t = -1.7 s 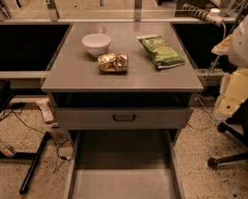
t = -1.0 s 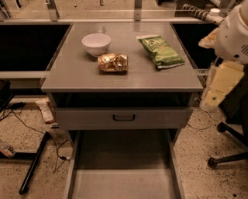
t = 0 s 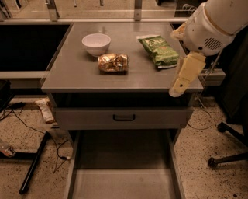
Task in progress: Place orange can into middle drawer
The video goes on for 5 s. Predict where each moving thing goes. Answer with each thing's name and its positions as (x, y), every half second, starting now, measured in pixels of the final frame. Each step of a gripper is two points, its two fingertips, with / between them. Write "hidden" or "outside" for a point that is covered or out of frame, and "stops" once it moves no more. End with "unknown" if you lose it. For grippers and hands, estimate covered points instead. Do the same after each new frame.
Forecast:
robot gripper: (174, 94)/(170, 35) (164, 88)/(159, 33) (155, 81)/(148, 30) (147, 76)/(139, 29) (142, 74)/(134, 33) (136, 73)/(128, 36) (130, 75)/(123, 39) (126, 75)/(120, 42) (123, 74)/(119, 47) (120, 72)/(118, 52) (119, 71)/(117, 54)

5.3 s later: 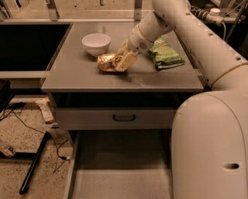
crumpled orange can: (112, 63) (114, 64) (117, 63) (130, 62) (141, 70) (153, 83) (158, 104) (153, 121) (150, 125) (148, 136) (146, 148)
robot gripper: (118, 70)/(117, 54) (119, 70)/(118, 55) (122, 70)/(122, 54) (134, 69)/(134, 53) (146, 79)/(145, 60) (157, 93)/(157, 72) (161, 115)/(162, 92) (156, 132)/(156, 110) (152, 135)/(153, 115) (149, 146)/(151, 127) (147, 158)/(150, 140)

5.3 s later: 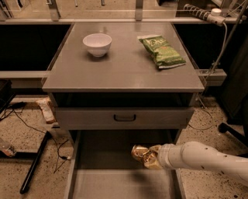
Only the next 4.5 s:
crumpled orange can: (145, 155) (143, 156) (141, 157) (139, 158) (136, 160) (135, 163) stops
robot gripper: (145, 165)/(149, 149) (144, 166)/(148, 149) (143, 166)/(146, 150) (140, 167)/(144, 151) (138, 168)/(141, 152) (137, 171)/(139, 156) (136, 172)/(138, 157) (136, 173)/(139, 157) (137, 172)/(139, 156) (139, 181)/(143, 149)

